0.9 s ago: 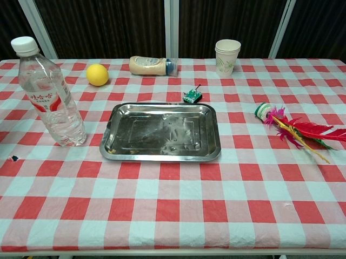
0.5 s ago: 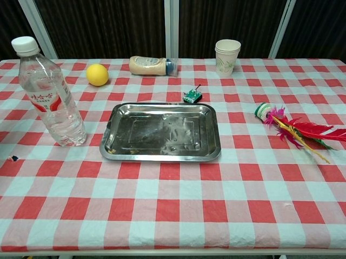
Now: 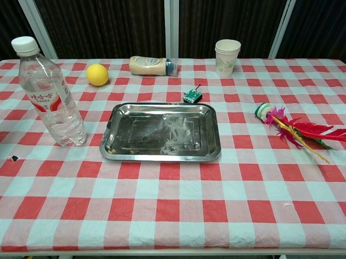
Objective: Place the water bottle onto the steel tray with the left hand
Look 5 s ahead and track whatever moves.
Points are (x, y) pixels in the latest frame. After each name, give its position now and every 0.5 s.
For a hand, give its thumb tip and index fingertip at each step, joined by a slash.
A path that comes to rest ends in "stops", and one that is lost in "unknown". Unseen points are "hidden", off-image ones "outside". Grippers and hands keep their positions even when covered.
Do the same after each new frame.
clear plastic water bottle: (50, 96) (50, 96) (50, 96) (49, 99) (47, 66) (48, 9) (42, 12) (28, 28) (18, 7) (22, 8) (86, 51)
left robot hand: outside (31, 105)/(16, 59) (53, 100)/(34, 58) (74, 103)/(65, 75) (78, 67)/(69, 47) (81, 1)/(68, 0) (74, 6)/(60, 3) (63, 27)/(47, 13) outside (56, 2)/(41, 0) (118, 43)/(98, 33)

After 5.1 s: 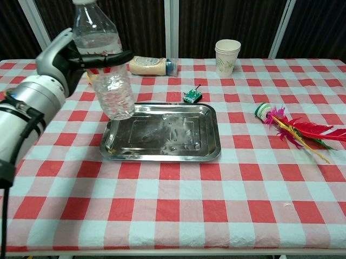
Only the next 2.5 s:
clear plastic water bottle: (102, 62) (127, 76) (129, 84) (132, 88) stops
left robot hand: (133, 54)/(112, 42) (156, 74)/(135, 56) (155, 80)/(130, 55) (146, 50)/(113, 28) (134, 4)/(95, 0) outside

